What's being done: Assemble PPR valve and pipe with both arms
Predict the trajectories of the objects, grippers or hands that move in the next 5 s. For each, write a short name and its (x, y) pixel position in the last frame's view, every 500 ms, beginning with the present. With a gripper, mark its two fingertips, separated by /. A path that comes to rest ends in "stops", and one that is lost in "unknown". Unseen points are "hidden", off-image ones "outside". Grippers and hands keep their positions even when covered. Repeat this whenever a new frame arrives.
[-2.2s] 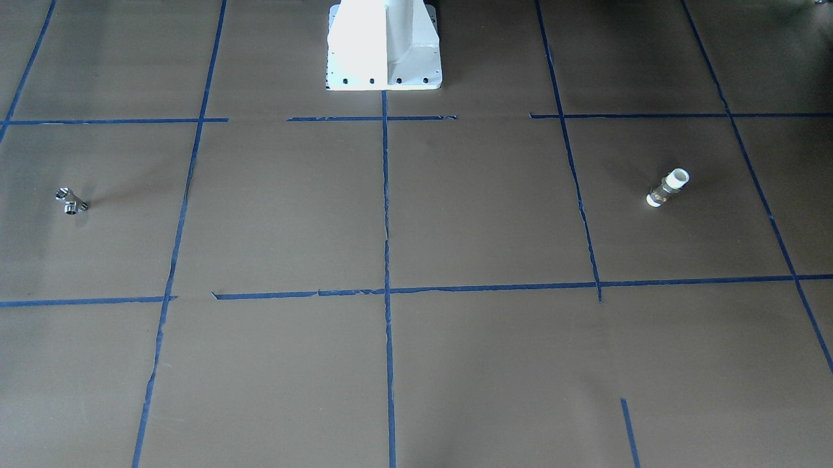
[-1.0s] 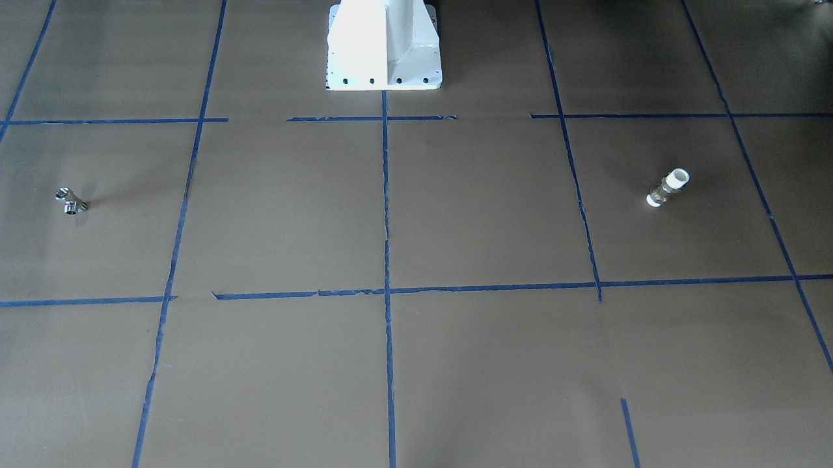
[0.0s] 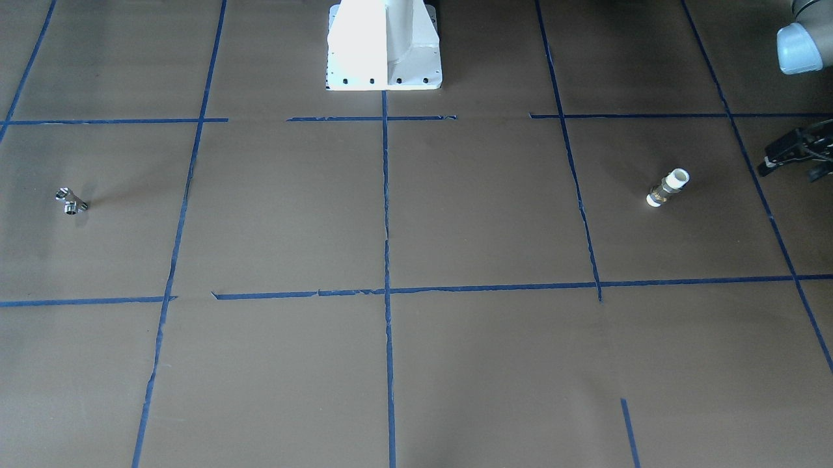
white and brass PPR valve: (668, 187) (668, 187) (668, 187) (668, 187) (650, 192) (633, 197) (571, 200) (482, 200) (393, 201) (385, 200) (384, 200)
robot's left gripper: (804, 178)/(759, 173) (722, 175)/(681, 171) (699, 175)/(657, 174) (699, 179)/(659, 178) (685, 182)/(668, 181) (668, 185)/(652, 184) (557, 188)/(540, 187) (440, 185)/(422, 183) (400, 196)/(383, 195) stops

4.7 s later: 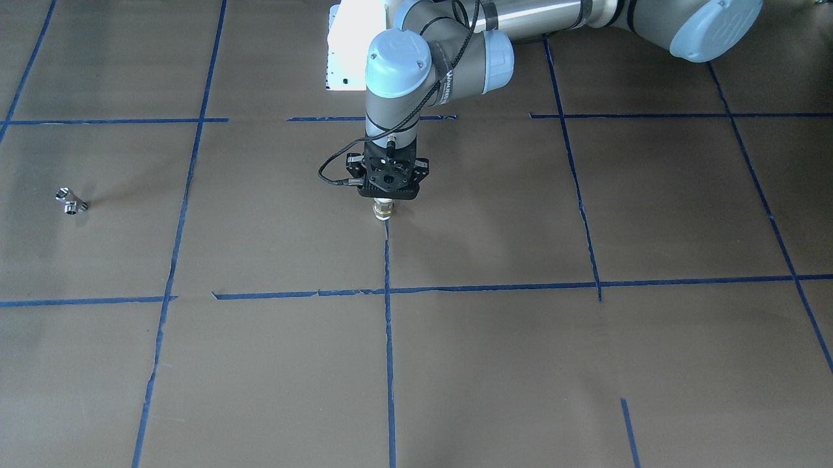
chrome pipe fitting: (72, 202) (72, 202) (72, 202) (72, 202) (72, 202) (72, 202) (72, 202) (72, 202) (76, 200) (90, 197) (176, 193)
robot's left gripper: (394, 195)/(377, 194) (395, 197)/(378, 195) (397, 196)/(376, 195) (403, 192)/(367, 191) (418, 167)/(375, 162) (439, 160)/(395, 153) (448, 157)/(404, 150) (450, 158)/(407, 151) (451, 158)/(407, 152) (451, 156)/(407, 148) (474, 147)/(431, 140)
robot's right gripper: outside outside outside outside (38, 226)/outside (69, 201)/(20, 208) (81, 198)/(35, 204) (87, 201)/(48, 206) (79, 205)/(65, 206) (98, 200)/(83, 203) (198, 209)/(183, 210)

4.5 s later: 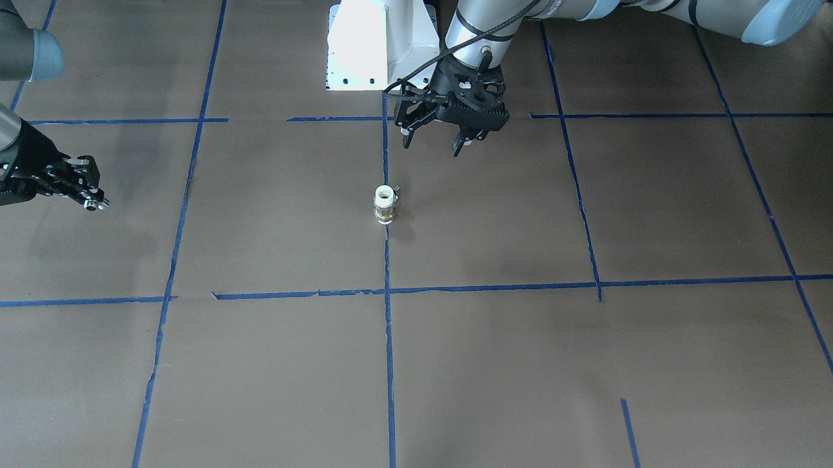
chrome pipe fitting: (91, 196) (183, 193) (275, 189) (366, 186) (374, 186) (379, 187) stops
robot's left gripper: (452, 155)/(408, 147) (476, 147)/(433, 140) (501, 148)/(459, 143) stops
robot's right gripper: (102, 201)/(87, 203) (208, 209)/(193, 209) (337, 196)/(322, 195) (380, 190)/(365, 188) (389, 193)/(374, 190) (392, 194)/(377, 192) (391, 194)/(376, 191) (390, 193)/(376, 190) (389, 193)/(375, 190) (390, 192)/(372, 189) (397, 191)/(367, 186)

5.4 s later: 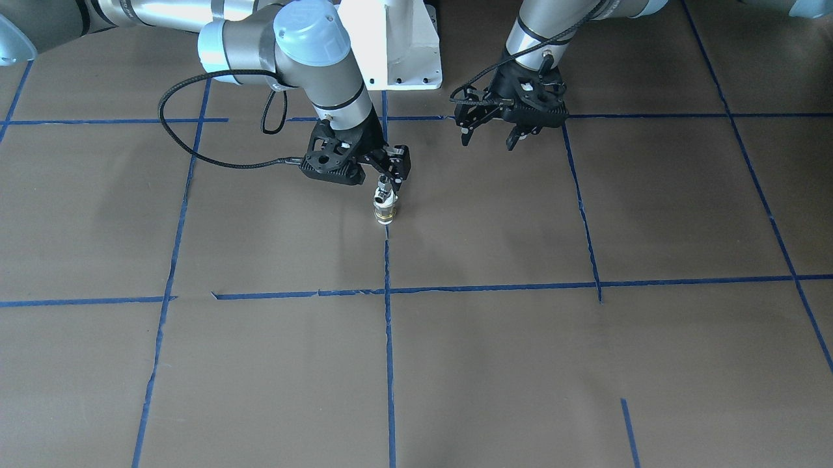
robot's left gripper: (508, 149)/(467, 145) (537, 158)/(496, 154) (646, 169)/(603, 162) (757, 160)/(711, 149) outside/(804, 138) outside/(821, 131) outside/(827, 124) stops
robot's right gripper: (399, 184)/(357, 178) (311, 176)/(266, 170) (187, 201)/(137, 197) (41, 203)/outside outside outside outside outside stops

